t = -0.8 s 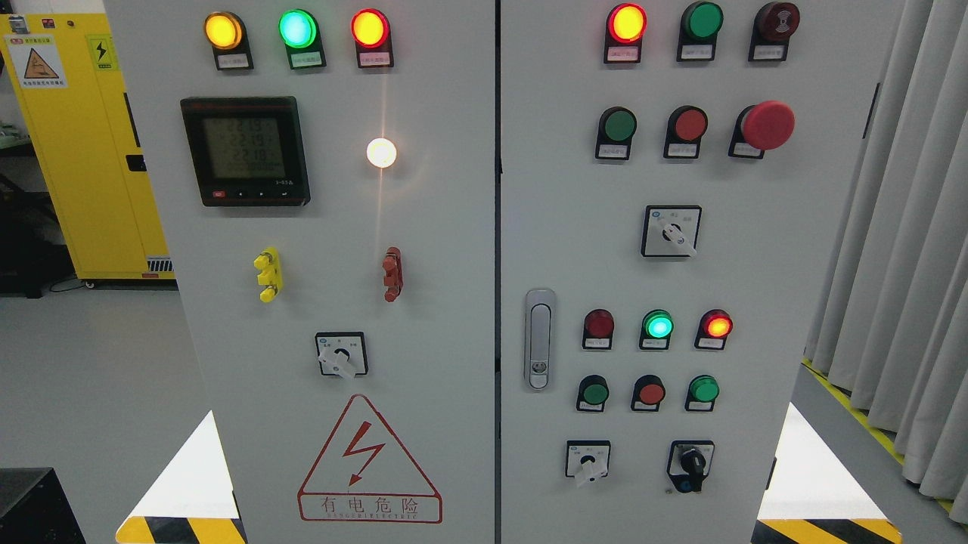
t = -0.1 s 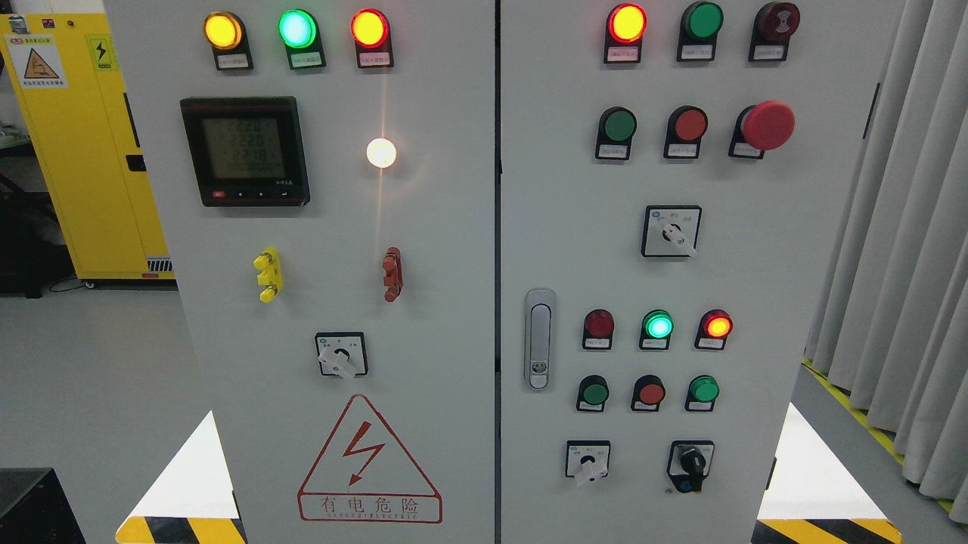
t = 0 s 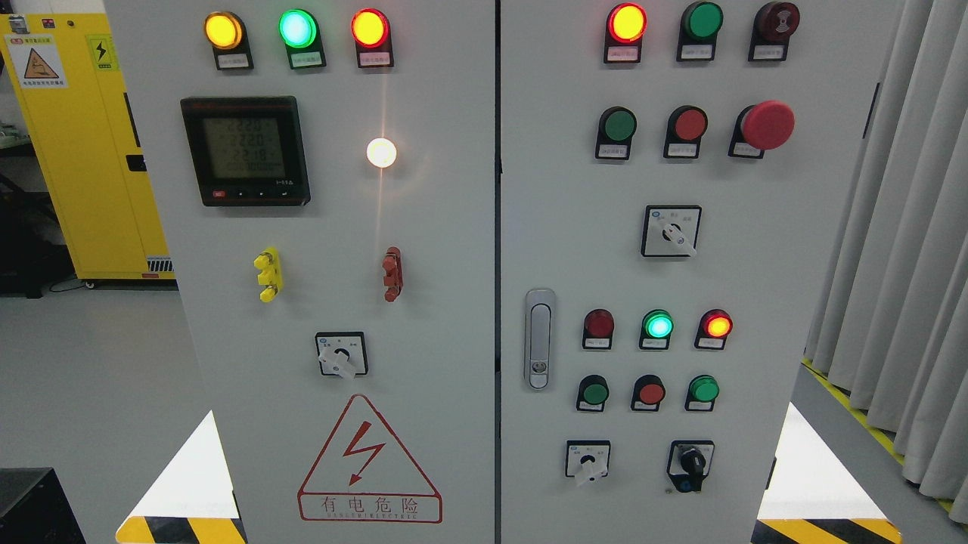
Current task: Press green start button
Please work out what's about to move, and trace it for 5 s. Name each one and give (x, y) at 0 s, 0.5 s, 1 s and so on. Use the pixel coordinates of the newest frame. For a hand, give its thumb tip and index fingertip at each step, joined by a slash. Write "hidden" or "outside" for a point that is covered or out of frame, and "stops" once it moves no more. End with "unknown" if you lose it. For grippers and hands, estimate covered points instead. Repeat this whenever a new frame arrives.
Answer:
five-fingered robot hand: outside outside (608, 536)/(594, 476) (625, 500)/(610, 425) (625, 479)/(602, 411) (620, 470)/(596, 403) (616, 462)/(591, 397) (615, 459)/(591, 395) (617, 463)/(596, 395) (606, 484)/(606, 407) (595, 504)/(616, 419)

